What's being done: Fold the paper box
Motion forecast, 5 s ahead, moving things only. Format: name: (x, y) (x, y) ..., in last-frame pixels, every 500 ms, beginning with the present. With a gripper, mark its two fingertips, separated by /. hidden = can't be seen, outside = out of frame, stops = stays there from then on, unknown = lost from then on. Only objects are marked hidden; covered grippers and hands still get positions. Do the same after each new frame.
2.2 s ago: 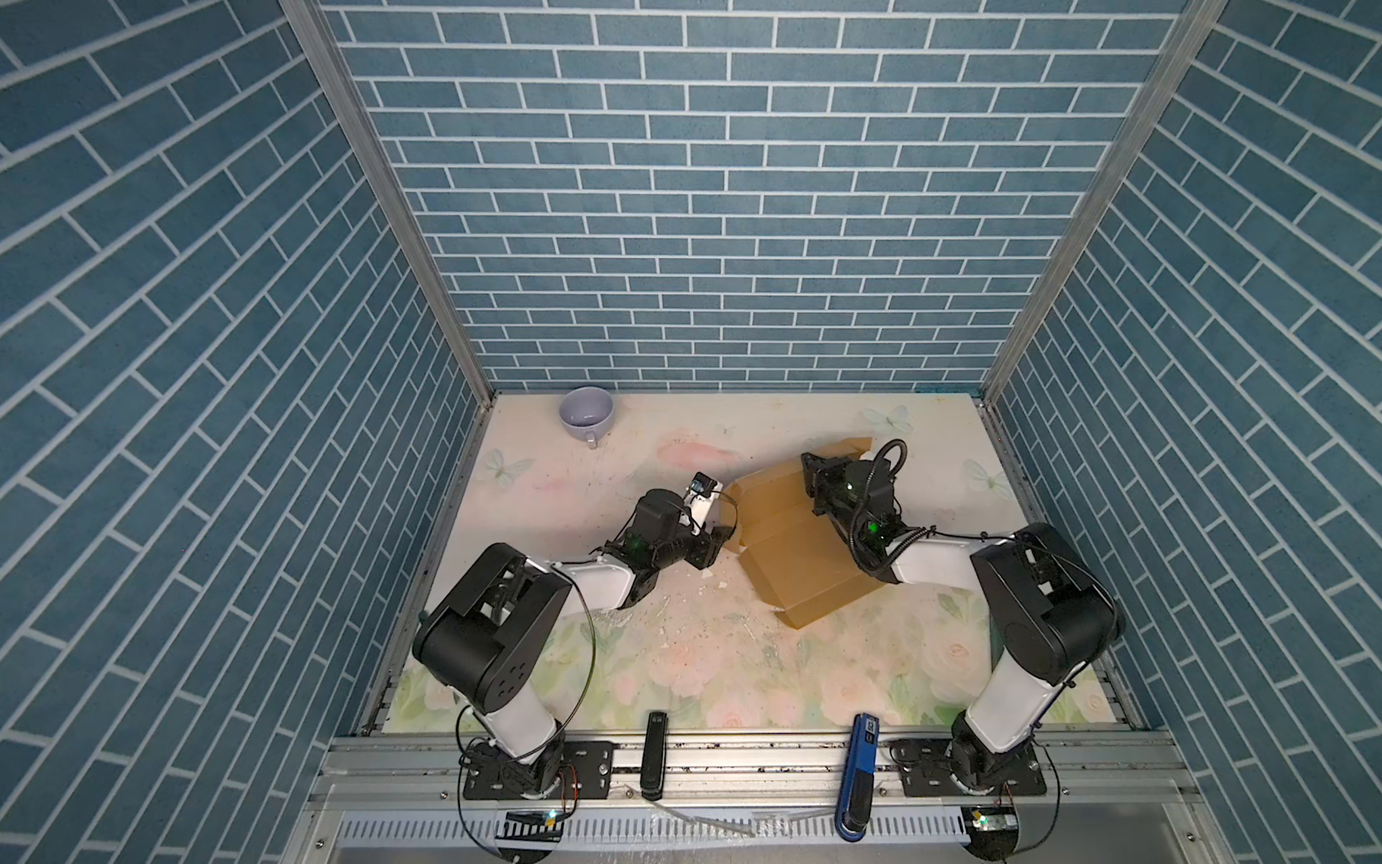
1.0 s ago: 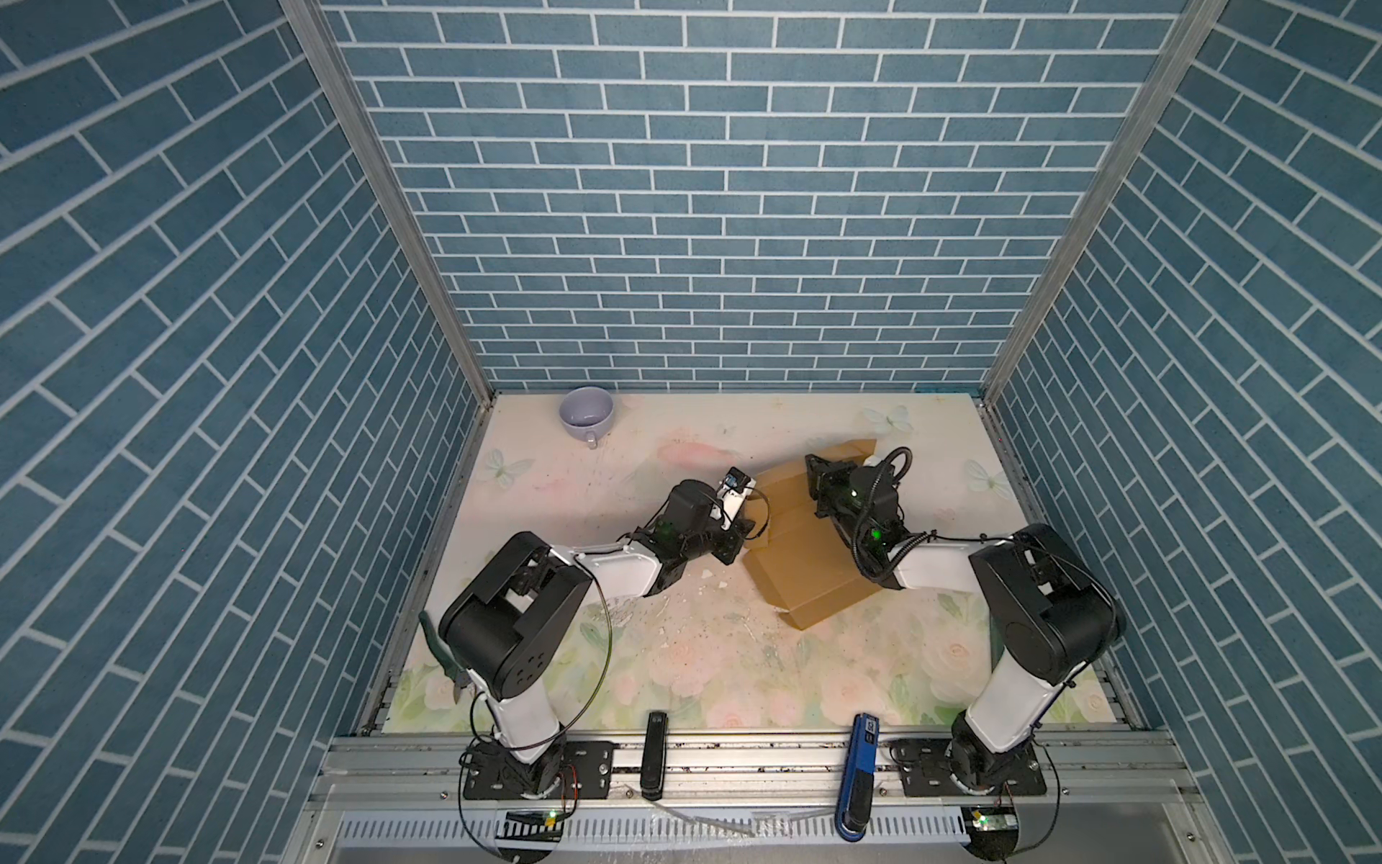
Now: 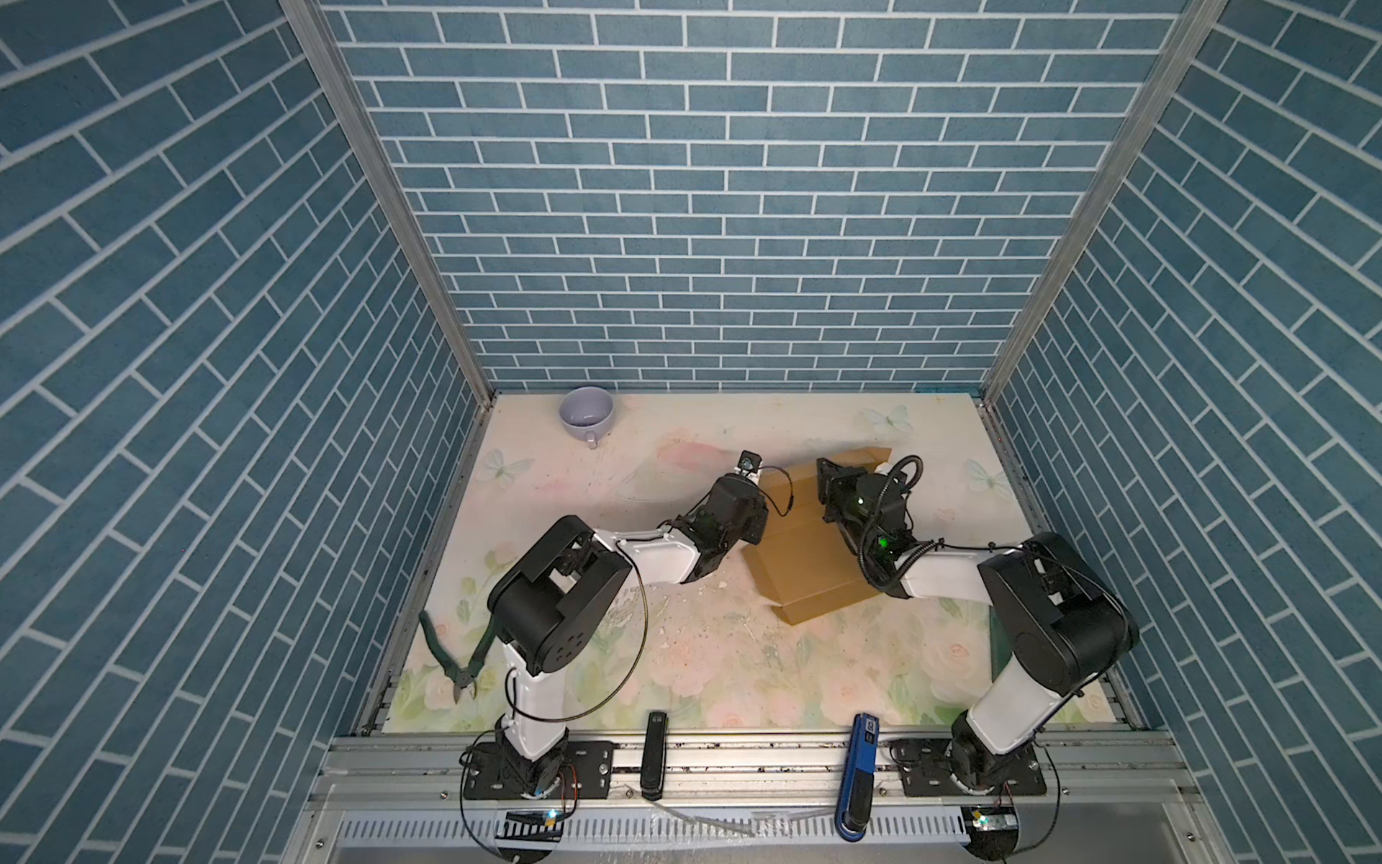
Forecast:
brown cardboard box: (816, 536) (804, 540) (793, 544) (786, 548) (781, 552) (778, 553) stops
robot's left gripper: (744, 496)/(761, 502) (750, 494)/(752, 495) (725, 496)/(727, 496) (715, 504)/(717, 505) (713, 504)/(716, 505) (703, 516)/(715, 520) (707, 513)/(709, 514) (700, 514)/(711, 518) (696, 514)/(706, 517) stops
robot's right gripper: (820, 461)/(820, 462) (824, 464)/(824, 465) (811, 478)/(813, 496) (786, 451)/(793, 458) (769, 465)/(775, 469) (772, 467)/(777, 470) (774, 468)/(778, 470) (774, 469)/(779, 473) (791, 462)/(804, 468) (812, 467)/(838, 470) (792, 476)/(817, 480)

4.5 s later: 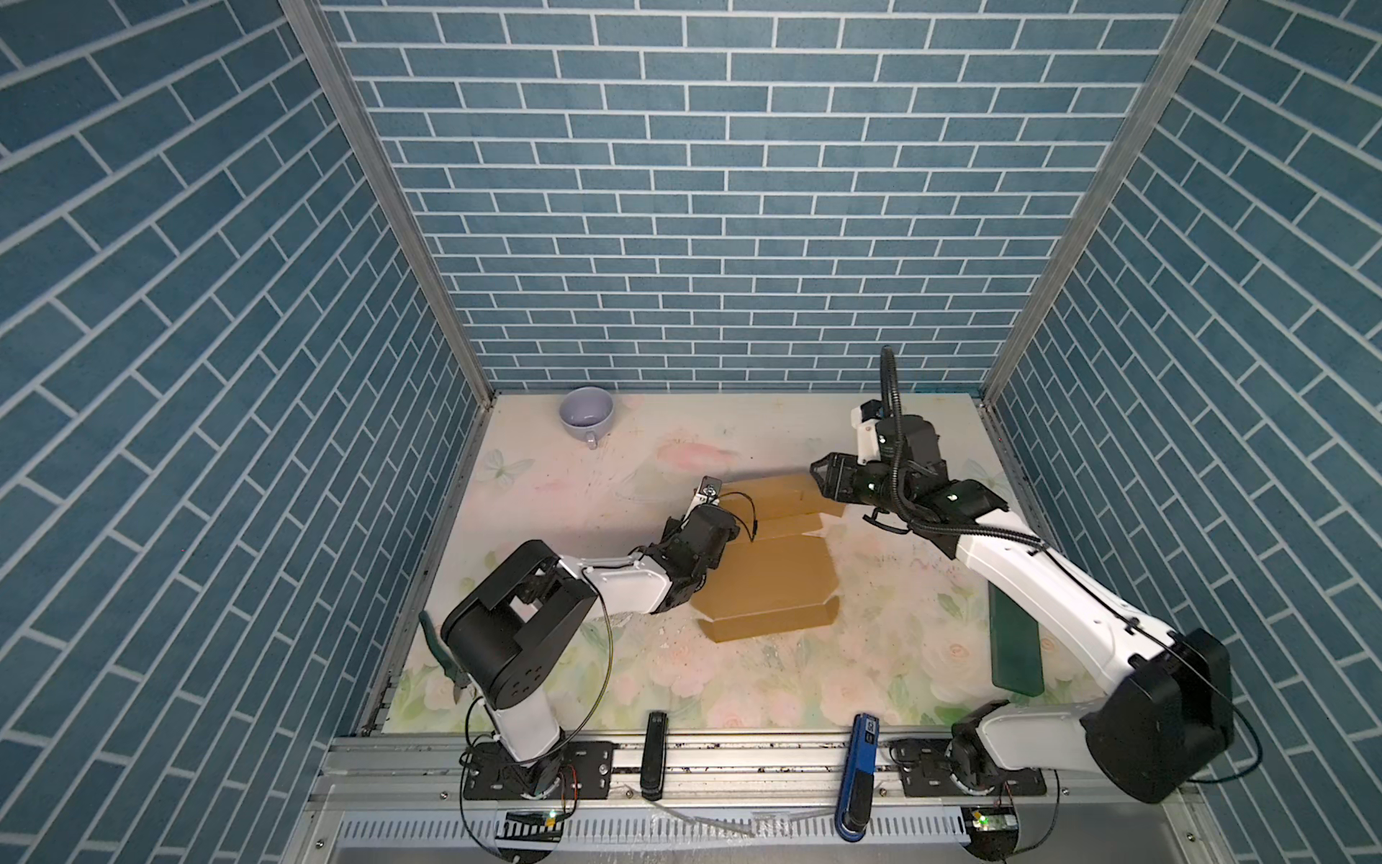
robot's right gripper: (812, 467)/(838, 470) (792, 476)/(817, 480) (791, 479)/(816, 483) (785, 485)/(806, 491) (830, 510)/(856, 515) (820, 546)/(846, 550) (804, 539)/(830, 542) (796, 526)/(820, 529) (788, 511)/(809, 512) (801, 523)/(826, 524) (801, 530)/(827, 532)

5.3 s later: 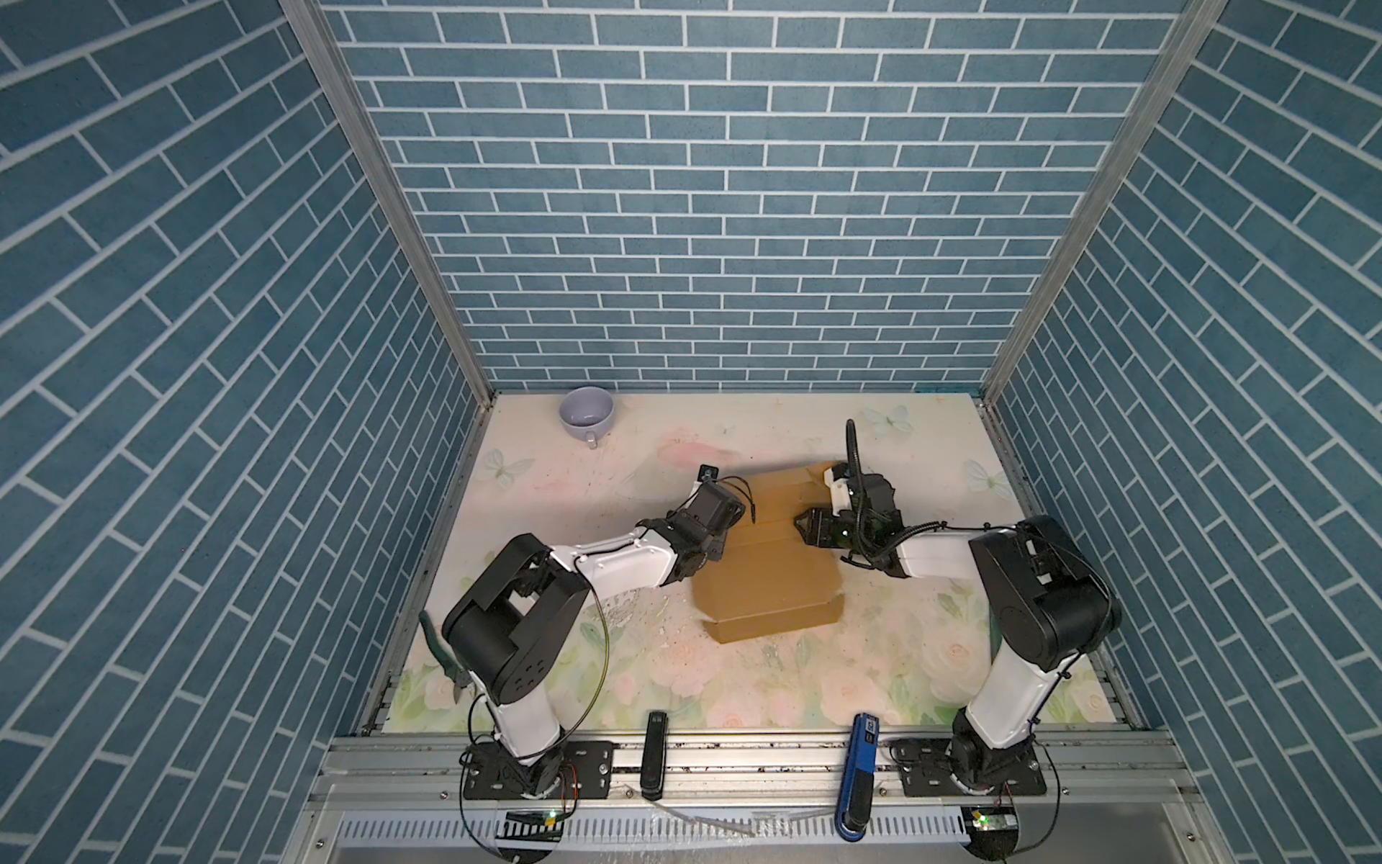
robot's right gripper: (794, 521)/(818, 523) (788, 517)/(809, 518) (781, 525)/(801, 526) (819, 513)/(847, 512) (841, 517)/(869, 516) (835, 501)/(858, 495) (838, 500)/(841, 499) (838, 503)/(840, 502) (822, 503)/(823, 503) (817, 510)/(818, 509) (812, 520)/(814, 519)

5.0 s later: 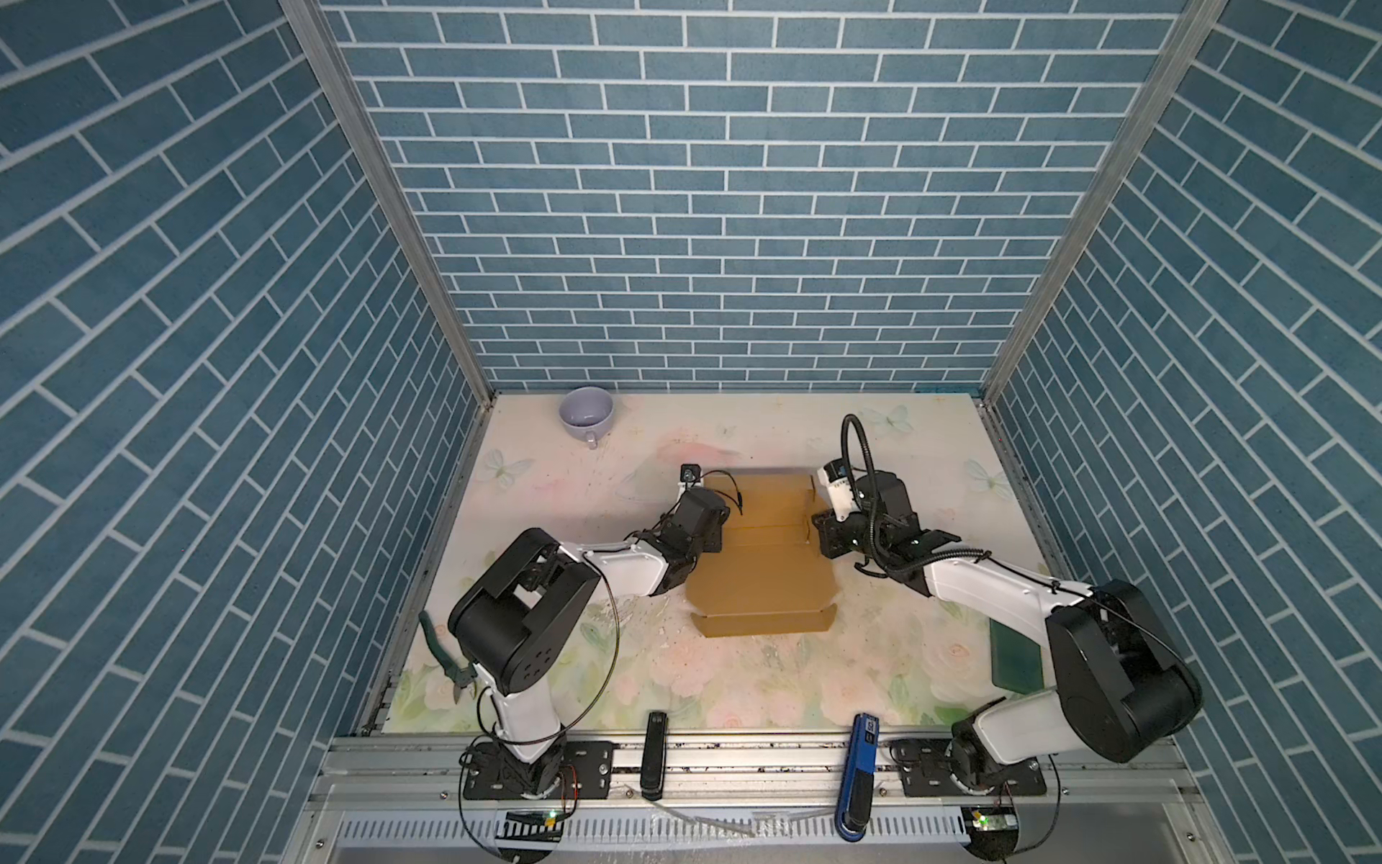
robot's right gripper: (812, 520)/(814, 519) (815, 539)/(821, 537) (811, 542)/(825, 537) (819, 536)/(843, 526) (853, 536)/(877, 531) (823, 534)/(843, 526) (806, 535)/(824, 527) (800, 519)/(816, 511) (796, 503)/(806, 498) (798, 493)/(807, 490) (802, 489)/(807, 487)

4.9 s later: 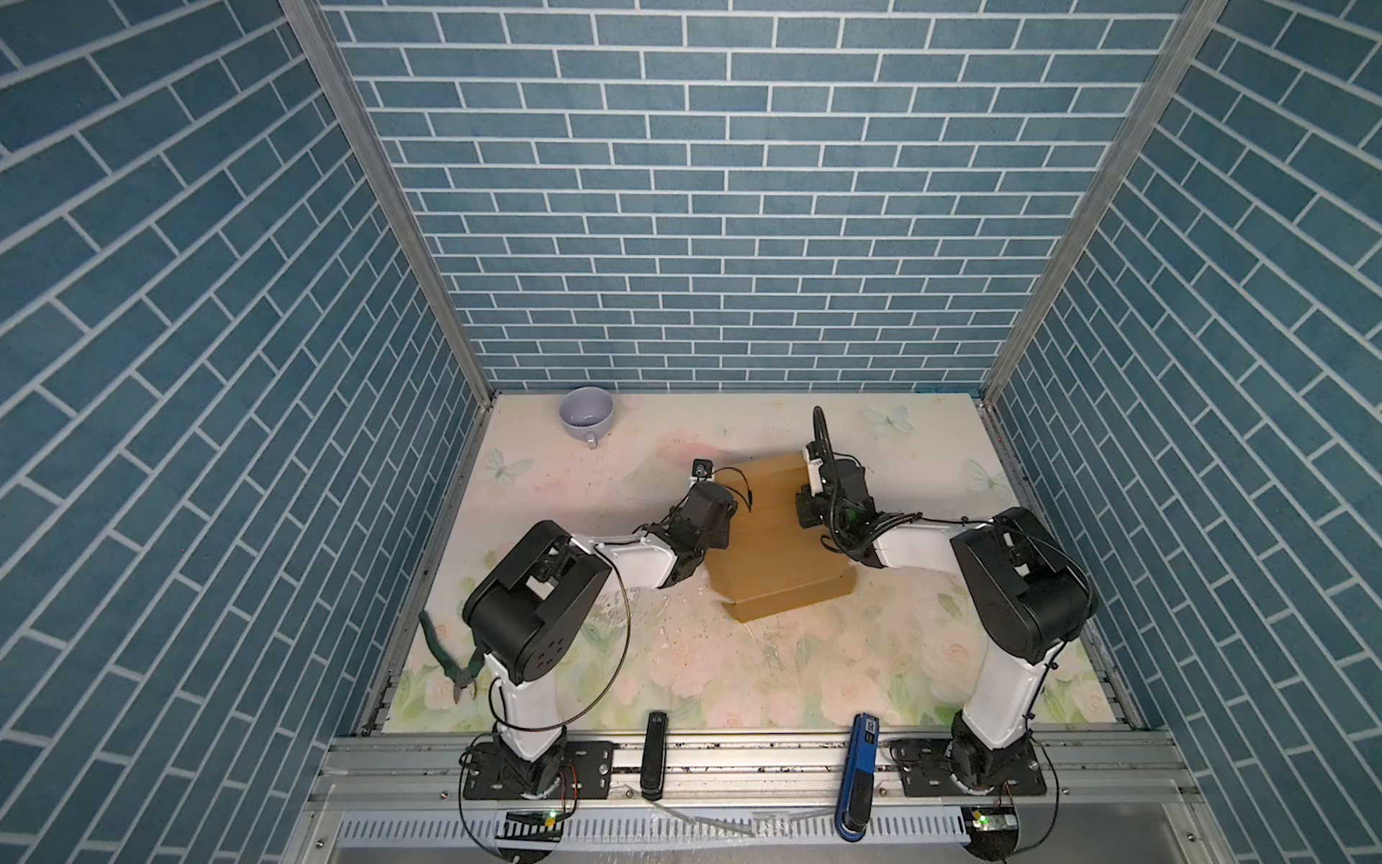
robot's left gripper: (708, 511)/(712, 512) (708, 511)/(712, 512) (709, 511)/(714, 511) (711, 510)/(716, 511) (712, 510)/(716, 511) (711, 509)/(716, 509) (708, 505)/(712, 505) (701, 505)/(706, 506) (701, 499)/(705, 501) (703, 493)/(710, 496) (700, 484)/(713, 490)
robot's right gripper: (801, 489)/(807, 487) (804, 489)/(808, 488) (810, 490)/(813, 489) (806, 493)/(817, 491) (807, 488)/(811, 488) (799, 492)/(814, 488) (798, 505)/(826, 498) (811, 505)/(842, 497) (808, 498)/(837, 486) stops

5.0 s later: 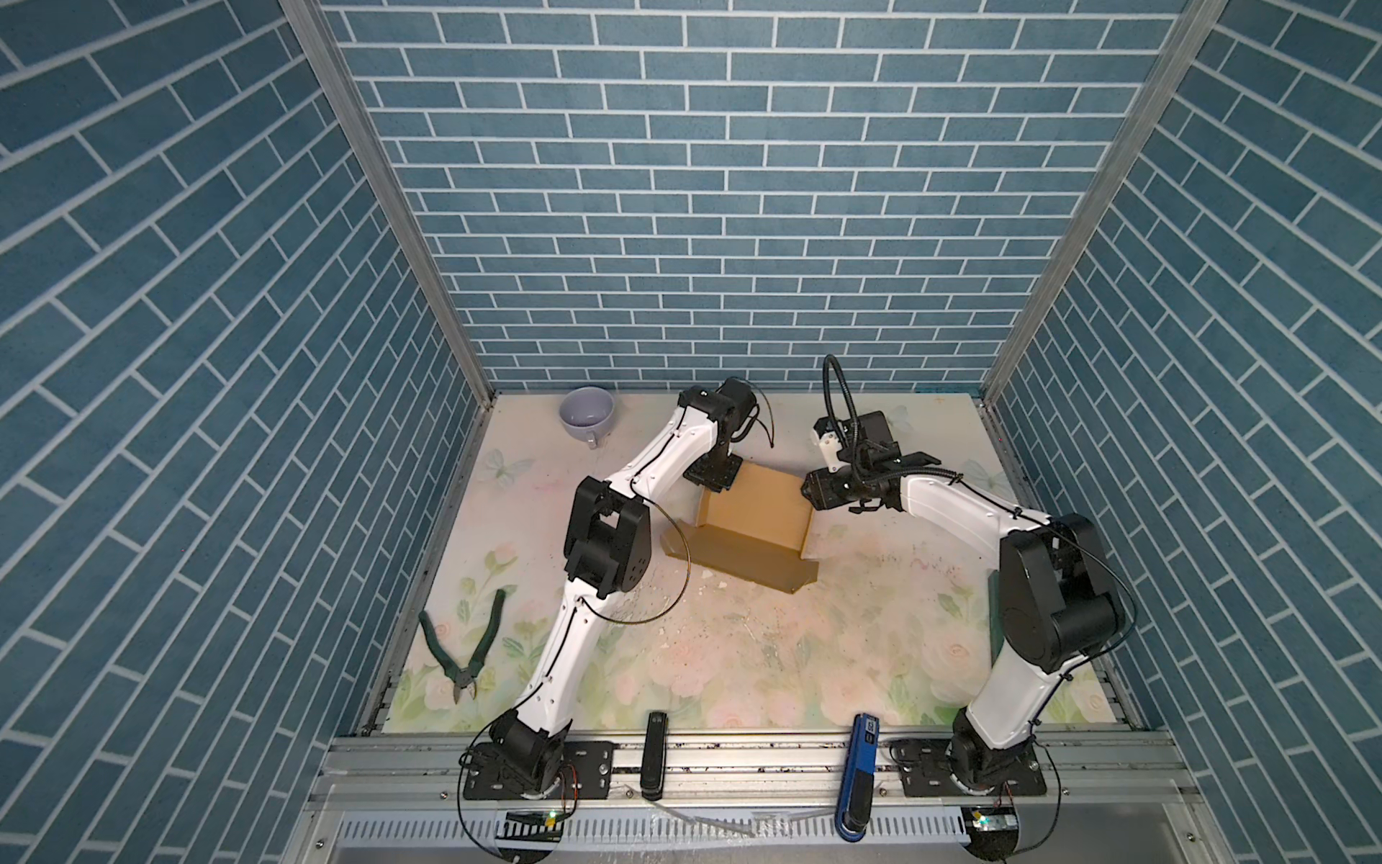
brown cardboard box: (751, 525) (756, 503) (764, 500) (768, 501) (773, 504) (795, 512) (776, 512) (780, 510) (781, 512) (781, 517) (778, 524)
robot's left gripper: (700, 483)/(713, 488) (697, 469)/(714, 476) (678, 399)/(702, 403) (678, 516)/(693, 516) (727, 501)/(739, 500) (739, 470)/(751, 469) (749, 439)/(761, 437) (705, 403)/(745, 407) (760, 446)/(793, 465) (760, 466)/(769, 474) (756, 469)/(760, 476)
robot's right gripper: (804, 490)/(828, 483) (803, 500)/(826, 493) (808, 495)/(832, 490) (825, 466)/(833, 465) (806, 504)/(811, 503) (772, 526)/(776, 525) (733, 515)/(738, 513) (783, 518)/(794, 516) (845, 526)/(858, 526) (856, 530)/(869, 530) (858, 532)/(871, 531)

